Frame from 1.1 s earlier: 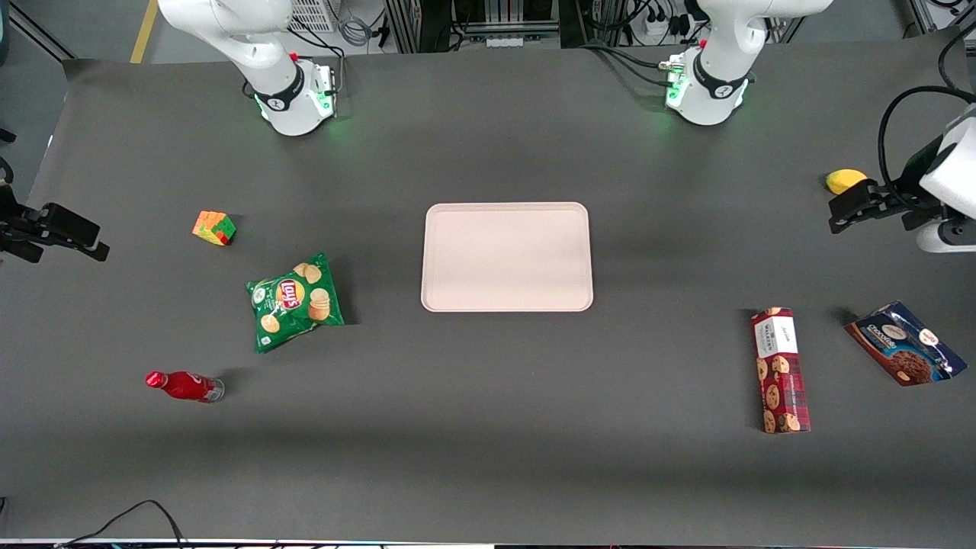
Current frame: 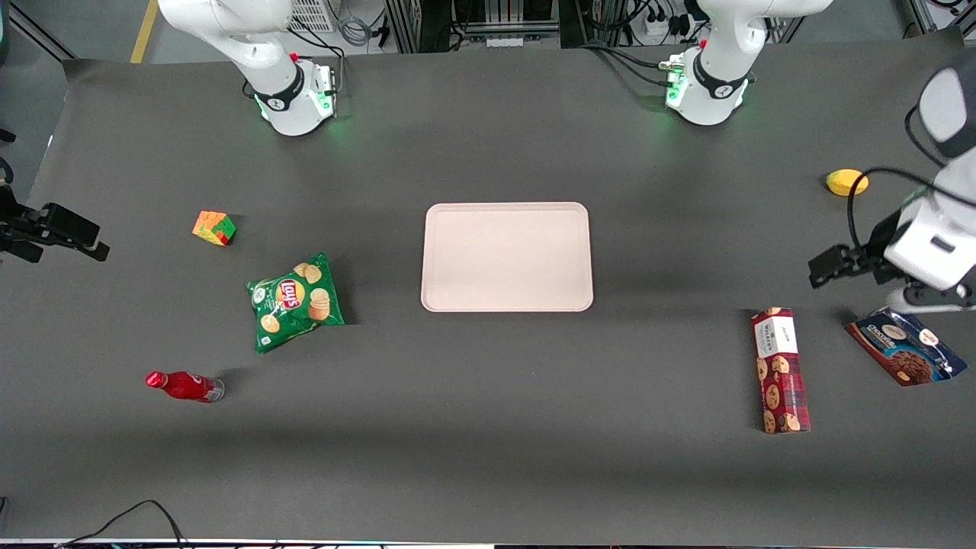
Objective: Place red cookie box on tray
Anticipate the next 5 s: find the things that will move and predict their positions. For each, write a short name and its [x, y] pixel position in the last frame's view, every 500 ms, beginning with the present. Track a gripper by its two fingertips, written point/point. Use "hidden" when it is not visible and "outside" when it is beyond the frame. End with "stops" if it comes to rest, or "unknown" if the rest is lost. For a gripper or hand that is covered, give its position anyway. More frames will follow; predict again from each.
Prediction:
red cookie box: [779, 371] [779, 371] [779, 371] [779, 371] [781, 371] [789, 371] [796, 371] [760, 344] [684, 295] [633, 266] [603, 253]
gripper: [814, 284]/[874, 280] [797, 344]/[848, 340] [776, 367]/[823, 363] [763, 367]/[807, 364] [771, 367]/[793, 366] [775, 369]/[788, 368] [791, 369]/[806, 369] [757, 343]/[772, 342] [690, 297]/[706, 295] [594, 252]/[609, 252] [568, 229]/[580, 228]

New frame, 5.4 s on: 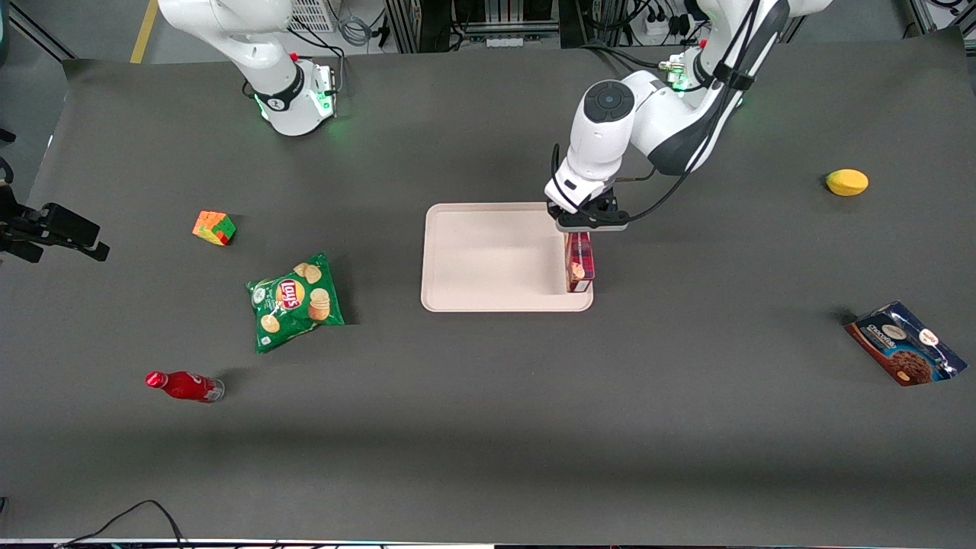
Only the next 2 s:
gripper: [570, 229]/[581, 229] [569, 240]/[580, 239] [567, 244]/[578, 243] [552, 251]/[591, 247] [578, 274]/[625, 269]

